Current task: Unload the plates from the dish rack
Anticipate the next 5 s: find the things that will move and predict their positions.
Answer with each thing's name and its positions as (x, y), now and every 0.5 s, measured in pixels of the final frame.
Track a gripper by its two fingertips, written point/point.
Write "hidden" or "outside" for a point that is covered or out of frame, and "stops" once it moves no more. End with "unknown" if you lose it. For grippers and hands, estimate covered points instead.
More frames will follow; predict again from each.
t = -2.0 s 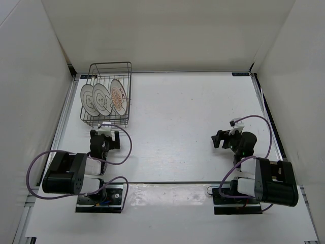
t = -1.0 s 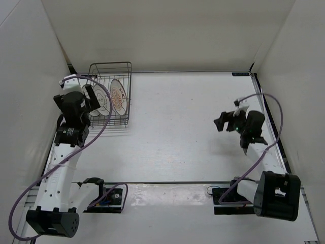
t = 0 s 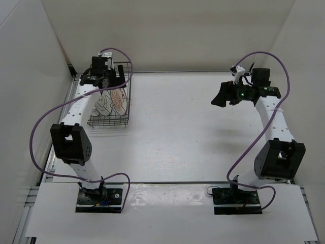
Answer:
plate with orange sunburst pattern: (118, 97) (118, 97) (119, 97) (121, 94) (124, 87) (126, 80) (122, 118) (111, 147) (103, 150) (101, 145) (101, 145)
robot's left gripper: (108, 86)/(124, 84) (107, 87)/(120, 87) (112, 84)/(117, 84) (113, 82)/(114, 82) (108, 65)/(108, 65) (110, 59)/(111, 59) (104, 111)/(104, 111) (93, 146)/(93, 146) (85, 151)/(85, 151) (85, 153)/(85, 153) (87, 157)/(87, 157)
robot's right gripper: (212, 102)/(222, 99) (211, 101)/(222, 99) (211, 99)/(221, 96) (210, 100)/(220, 98) (209, 98)/(219, 98) (209, 98)/(218, 98) (208, 105)/(217, 104) (208, 106)/(217, 105) (208, 107)/(217, 106) (208, 109)/(217, 108) (208, 111)/(218, 110)

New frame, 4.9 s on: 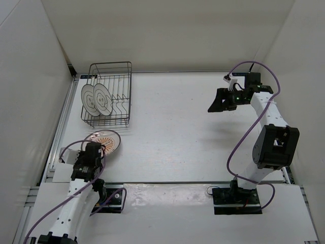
white plate with dark rim: (90, 100) (90, 100) (90, 100) (90, 100) (90, 100) (90, 100) (91, 100) (92, 99) (89, 92) (85, 67) (98, 63)
robot's left gripper: (87, 156)/(87, 156) (87, 169)/(88, 162) (86, 170)/(89, 160) (78, 139)/(89, 126) (68, 90)/(81, 80) (71, 92)/(83, 85) (79, 91)/(90, 87) (85, 89)/(87, 88) (82, 80)/(84, 80) (71, 57)/(72, 57) (82, 54)/(83, 54)

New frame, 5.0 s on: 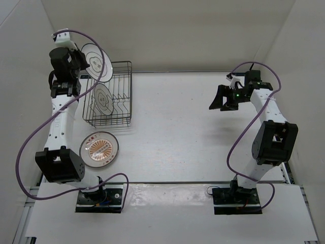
white plate with dark rim: (97, 63) (139, 87) (164, 106) (162, 112) stops
robot's left gripper: (82, 54)/(83, 54) (139, 75)/(139, 75) (154, 98)/(155, 98) (148, 104)/(153, 103) (143, 108)/(153, 106) (140, 90)/(153, 89) (87, 75)/(101, 70) (89, 97)/(102, 92) (91, 102)/(102, 98) (95, 99)/(98, 98) (95, 99)/(95, 99)
robot's right gripper: (210, 108)/(220, 110) (210, 110)/(220, 111) (211, 112)/(221, 114) (213, 112)/(223, 113) (214, 112)/(223, 113) (213, 113)/(223, 113) (213, 112)/(223, 113) (213, 113)/(223, 114) (213, 115)/(223, 116) stops

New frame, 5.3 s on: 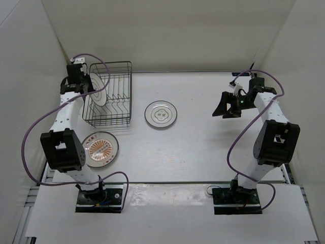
white plate with dark rim: (97, 89) (111, 69) (150, 74) (165, 96) (163, 107) (161, 112) (160, 112) (160, 112) (161, 113) stops
robot's left gripper: (89, 89)/(90, 89) (93, 66)/(93, 65) (149, 80)/(149, 80) (156, 98)/(156, 98) (153, 109)/(154, 109) (150, 114)/(154, 113) (148, 112)/(157, 108) (144, 112)/(157, 109) (143, 112)/(157, 111) (142, 113)/(156, 112) (139, 94)/(153, 97)
robot's right gripper: (213, 115)/(222, 117) (212, 114)/(222, 117) (212, 114)/(222, 116) (213, 115)/(222, 117) (213, 115)/(223, 117) (213, 115)/(223, 118) (213, 115)/(223, 118) (214, 115)/(223, 118) (214, 116)/(223, 118) (214, 116)/(224, 118) (218, 118)/(229, 119)

